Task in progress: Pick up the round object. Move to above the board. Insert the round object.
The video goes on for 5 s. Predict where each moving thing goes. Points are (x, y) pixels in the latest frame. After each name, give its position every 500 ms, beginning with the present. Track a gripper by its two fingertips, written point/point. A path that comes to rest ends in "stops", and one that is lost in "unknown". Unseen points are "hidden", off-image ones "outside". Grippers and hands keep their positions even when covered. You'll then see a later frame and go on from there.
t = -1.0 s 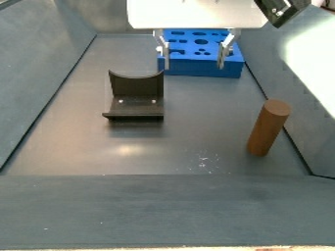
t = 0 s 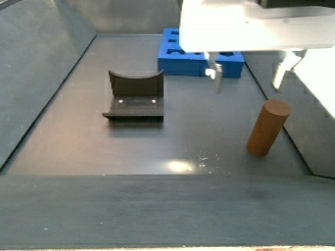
brown cylinder peg: (269, 128) (269, 128) (269, 128) (269, 128) (271, 127) (276, 126) (278, 126) (270, 114) (260, 91) (256, 66) (258, 31)
gripper: (222, 91)/(274, 90) (250, 108)/(303, 107) (256, 115)/(307, 114) (256, 125)/(306, 124) (264, 126)/(295, 125) (267, 123)/(289, 124) (269, 124)/(291, 124) (259, 110)/(282, 111) (249, 84)/(272, 85) (245, 56)/(270, 58) (247, 23)/(274, 25)

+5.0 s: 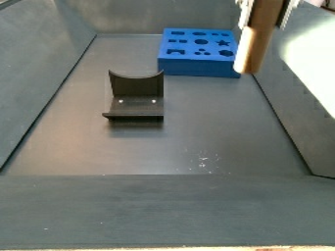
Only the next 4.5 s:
brown cylinder peg: (258, 31) (261, 12) (240, 8) (214, 6) (197, 5) (188, 4) (199, 10) (201, 22) (205, 24) (207, 25)
gripper: (247, 23)/(274, 25) outside outside outside outside outside (194, 6)/(207, 5) (194, 18)/(207, 18) (198, 20)/(211, 20) (200, 20)/(213, 20)

